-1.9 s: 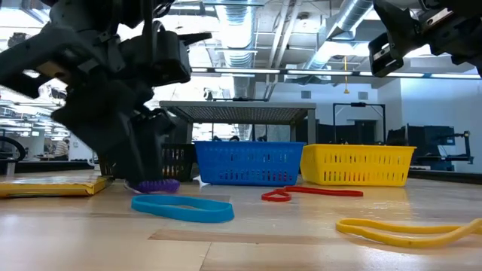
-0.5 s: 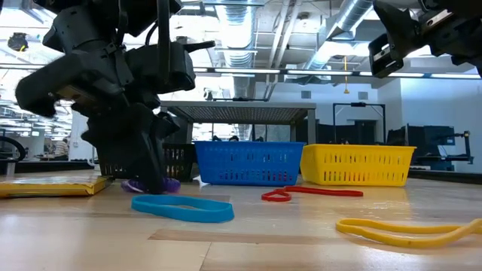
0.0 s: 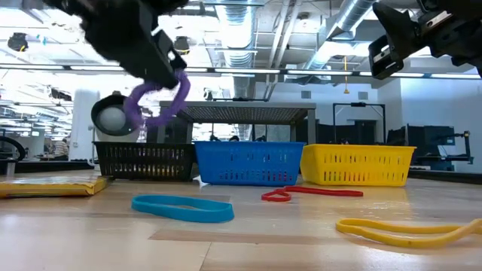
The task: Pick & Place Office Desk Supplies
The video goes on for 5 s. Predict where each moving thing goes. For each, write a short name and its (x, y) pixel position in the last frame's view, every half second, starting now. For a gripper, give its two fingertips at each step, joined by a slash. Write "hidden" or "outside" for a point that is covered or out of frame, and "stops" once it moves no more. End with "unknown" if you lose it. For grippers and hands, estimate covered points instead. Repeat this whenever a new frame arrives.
purple spiral wristband: (157, 100) (205, 44) (221, 20) (223, 21) (220, 21) (224, 17) (225, 12) (268, 6) (318, 28) (342, 56) (343, 86)
robot's left gripper: (173, 85)/(172, 85) (214, 31)/(213, 30) (227, 1)/(227, 0) outside outside outside outside outside (200, 2)/outside (191, 41)/(177, 21) (162, 41)/(148, 21)
robot's right gripper: outside/(374, 7) (340, 5)/(326, 25) (276, 24)/(268, 40) (235, 5)/(225, 24) (232, 12)/(228, 18) (233, 13)/(233, 14) (235, 12)/(234, 12) outside/(272, 0) (326, 25)/(326, 25) (353, 52)/(353, 52) (352, 89)/(352, 89)

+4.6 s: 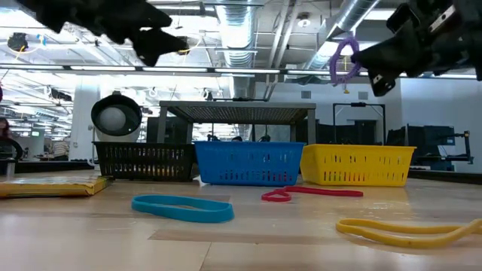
purple spiral wristband: (345, 61) (343, 92) (340, 124) (338, 144) (337, 146) hidden hidden hidden hidden hidden hidden
robot's left gripper: (184, 43)/(170, 22) (160, 45)/(146, 25) (158, 59)/(146, 41) (158, 60)/(146, 42) (157, 62)/(145, 44) (157, 62)/(145, 44) (158, 60)/(146, 42) (146, 52)/(125, 27) (125, 31)/(90, 1) (141, 32)/(115, 4) (165, 27)/(146, 6)
robot's right gripper: (352, 58)/(351, 58) (353, 93)/(353, 93) (349, 122)/(349, 122) (342, 142)/(342, 142) (342, 140)/(342, 142) (344, 135)/(343, 140) (329, 70)/(325, 86) outside outside/(279, 14) (342, 167)/(331, 172) (307, 171)/(305, 168)

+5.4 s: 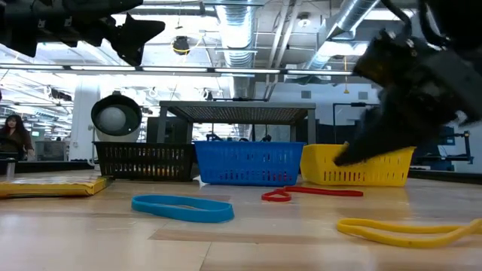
red rubber band: (310, 193) (310, 193) (310, 193) (310, 193) (309, 191) (306, 181) (303, 167) (295, 131) (286, 91) (281, 57) (295, 52)
robot's right gripper: (337, 160)/(332, 163) (336, 174)/(333, 176) (329, 191)/(327, 193) (335, 207)/(332, 202) (338, 211)/(336, 207) (336, 206)/(335, 206) (325, 155)/(325, 155) (307, 82)/(307, 82) (300, 34)/(300, 34) (282, 32)/(282, 32) (298, 32)/(298, 32)

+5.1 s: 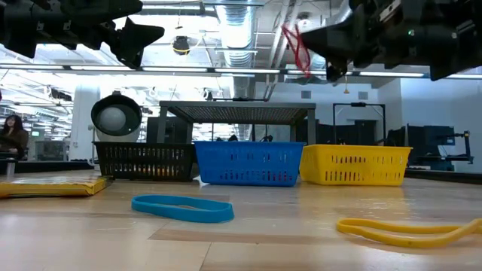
red rubber band: (298, 51) (282, 72) (263, 102) (245, 139) (242, 154) (252, 172) (255, 175) stops
robot's left gripper: (162, 30)/(141, 8) (162, 30)/(141, 8) (162, 30)/(141, 8) (162, 33)/(141, 11) (162, 34)/(141, 13) (162, 34)/(141, 13) (162, 35)/(141, 13) (162, 34)/(141, 13) (163, 27)/(142, 4) (162, 27)/(141, 4) (145, 12)/outside
robot's right gripper: (297, 40)/(297, 40) (284, 57)/(284, 57) (266, 81)/(266, 81) (243, 127)/(243, 127) (246, 145)/(246, 145) (253, 152)/(254, 152) (246, 137)/(248, 139) (217, 80)/(220, 87) (210, 53)/(215, 64) outside outside

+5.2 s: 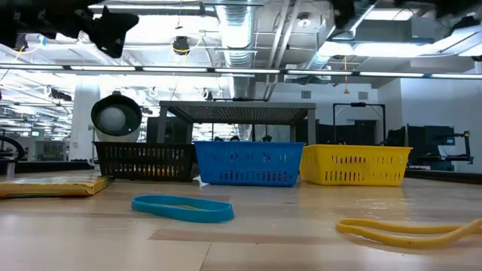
robot's left gripper: (137, 18)/outside (139, 42)/(113, 23) (125, 59)/(92, 37) (123, 58)/(88, 36) (111, 59)/(72, 32) (66, 104)/(12, 73) outside outside outside outside outside

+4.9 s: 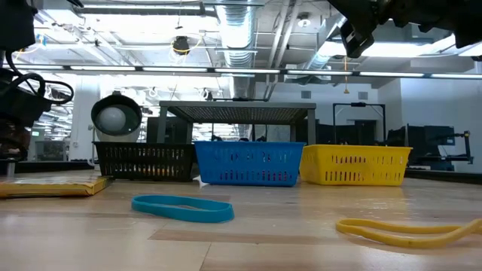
orange spiral wristband: hidden hidden hidden (14, 117) (75, 87) (136, 56) (185, 30) (185, 20) (184, 19) (187, 18) (189, 15)
robot's left gripper: outside outside outside (22, 127)/(20, 127) (135, 96)/(135, 96) (190, 52)/(190, 52) (202, 28)/(202, 27) (205, 21)/(205, 21) stops
robot's right gripper: outside outside outside outside outside/(287, 30) (215, 5)/(212, 37) outside/(190, 15) outside/(186, 15) (176, 2)/(182, 24) outside/(185, 12) outside/(183, 6)

